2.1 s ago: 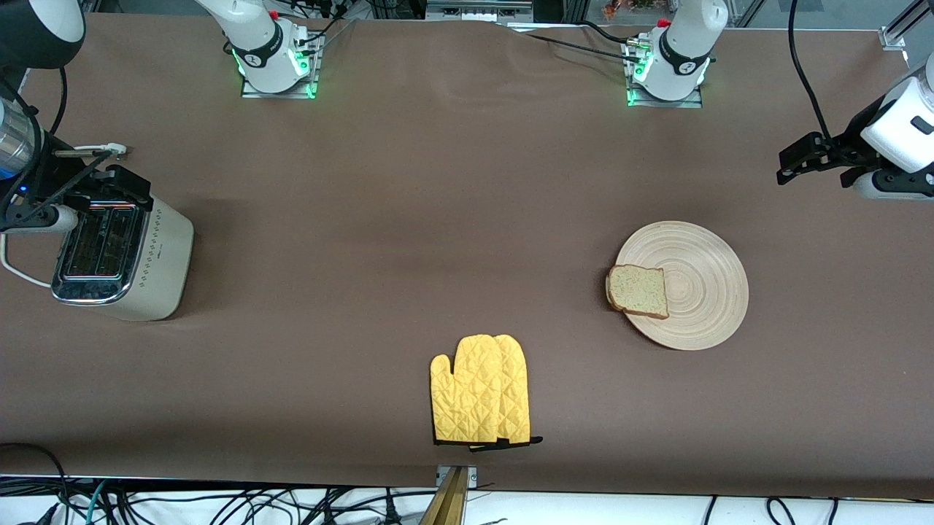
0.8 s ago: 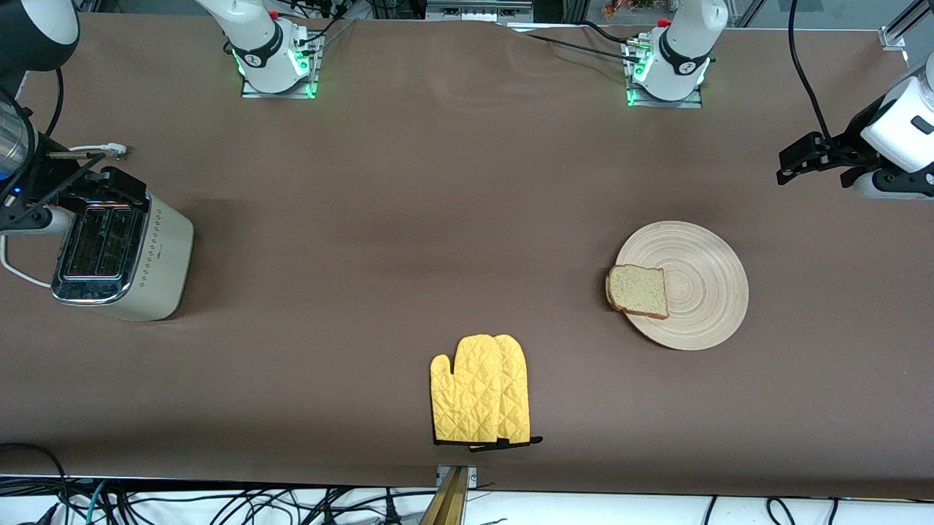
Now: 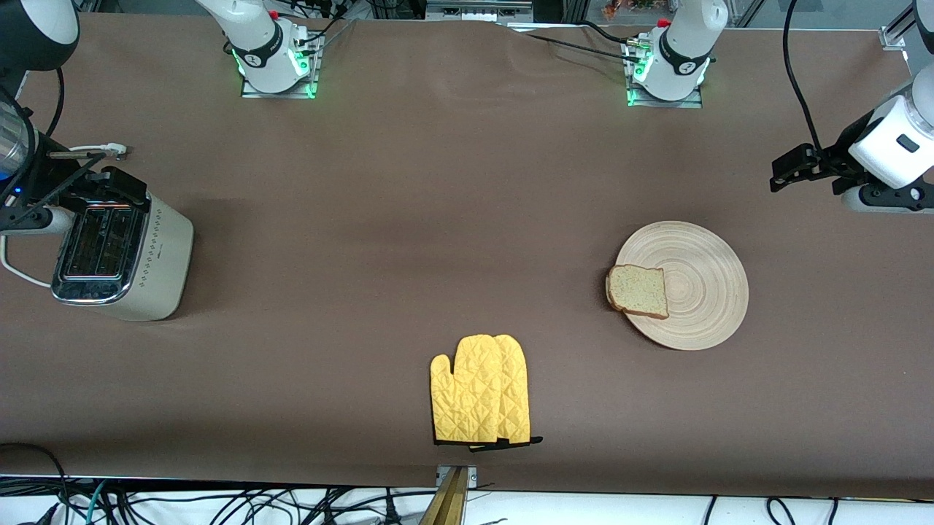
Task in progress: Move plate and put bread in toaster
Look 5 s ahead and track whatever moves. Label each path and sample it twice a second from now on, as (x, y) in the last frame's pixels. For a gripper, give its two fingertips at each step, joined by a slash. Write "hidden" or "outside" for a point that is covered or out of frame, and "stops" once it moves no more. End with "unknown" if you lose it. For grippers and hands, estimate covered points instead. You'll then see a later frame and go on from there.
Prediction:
round wooden plate: (682, 284) (682, 284) (682, 284) (682, 284) (681, 284) (680, 284) (679, 284) (679, 284) (644, 272) (584, 262) (518, 254)
slice of bread: (638, 290) (638, 290) (638, 290) (638, 290) (637, 290) (636, 290) (635, 290) (634, 290) (595, 276) (536, 264) (472, 254)
robot's left gripper: (774, 185)/(832, 187) (776, 187)/(833, 188) (803, 199)/(853, 201) (819, 231)/(836, 240) (768, 272)/(772, 279) (743, 277)/(746, 284) (730, 278)/(737, 285) (725, 275)/(728, 277) (704, 264)/(705, 265) (598, 248)/(598, 250) (525, 246)/(526, 247)
robot's right gripper: (87, 209)/(145, 208) (87, 209)/(145, 208) (87, 209)/(145, 208) (88, 209)/(145, 208) (86, 210)/(144, 208) (85, 210)/(142, 210) (84, 212)/(141, 211) (84, 212)/(141, 211) (87, 212)/(143, 211) (107, 216)/(161, 214) (127, 227)/(177, 225)

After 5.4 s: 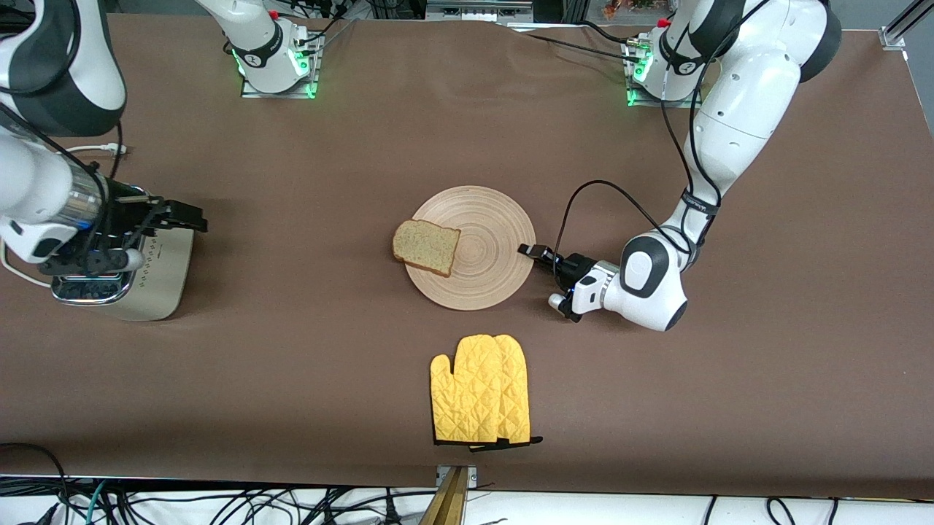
slice of bread: (426, 246) (428, 246) (429, 245) (429, 245) (429, 245) (429, 245) (430, 245) (379, 246) (306, 248) (235, 248) (170, 239)
robot's left gripper: (520, 247)/(522, 249) (562, 259)/(578, 278) (653, 262)/(685, 297) (745, 217)/(801, 243) (775, 188)/(836, 204) (801, 192)/(863, 207) (794, 170)/(854, 195) (816, 180)/(876, 203) (824, 183)/(884, 205) stops
robot's right gripper: (153, 230)/(201, 226) (228, 246)/(264, 242) (316, 251)/(353, 249) (361, 244)/(396, 243) (382, 235)/(414, 237) (390, 230)/(413, 233) (404, 230)/(409, 231) (408, 232)/(411, 232) (330, 241)/(334, 241) (191, 232)/(196, 231) (78, 206)/(83, 205)

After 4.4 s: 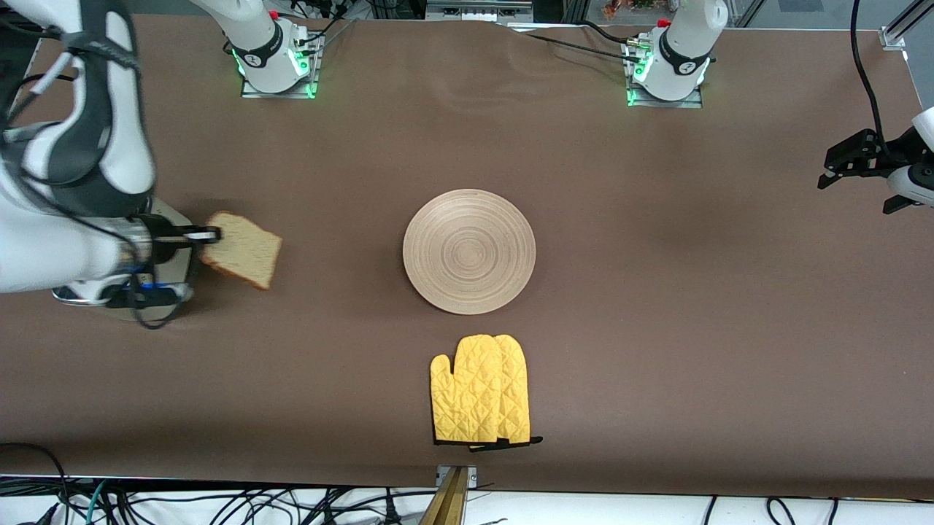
slice of bread: (242, 249) (178, 240) (113, 230) (79, 228) (92, 237) (104, 246) stops
robot's right gripper: (210, 233)/(215, 232) (84, 208)/(89, 207) (45, 200)/(50, 200) (42, 216)/(48, 215) (65, 230)/(70, 229) (86, 238)/(99, 237) (66, 249)/(114, 245) (62, 261)/(113, 253) (119, 270)/(170, 254) (118, 277)/(174, 257) (96, 255)/(160, 236)

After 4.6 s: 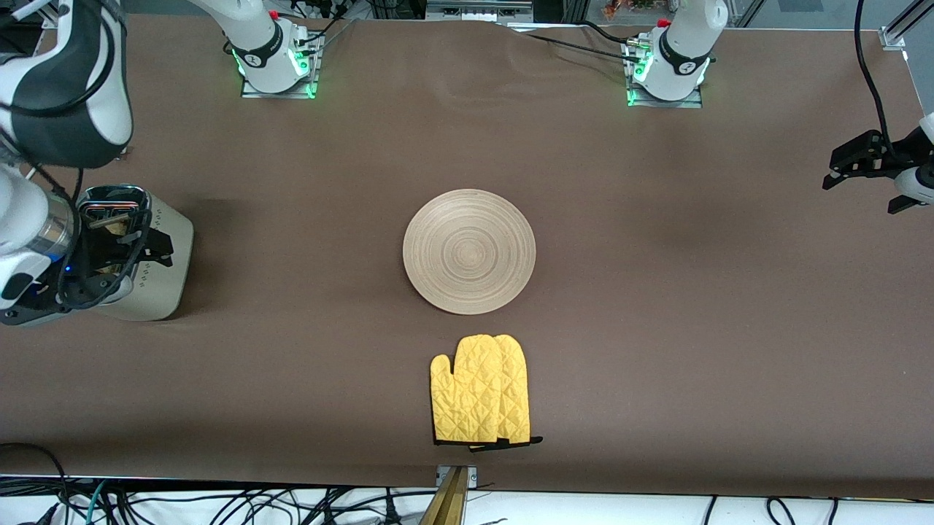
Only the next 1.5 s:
robot's right gripper: (106, 279)/(166, 260) (94, 247)/(157, 228) (80, 214)/(141, 207) (85, 213)/(145, 209)

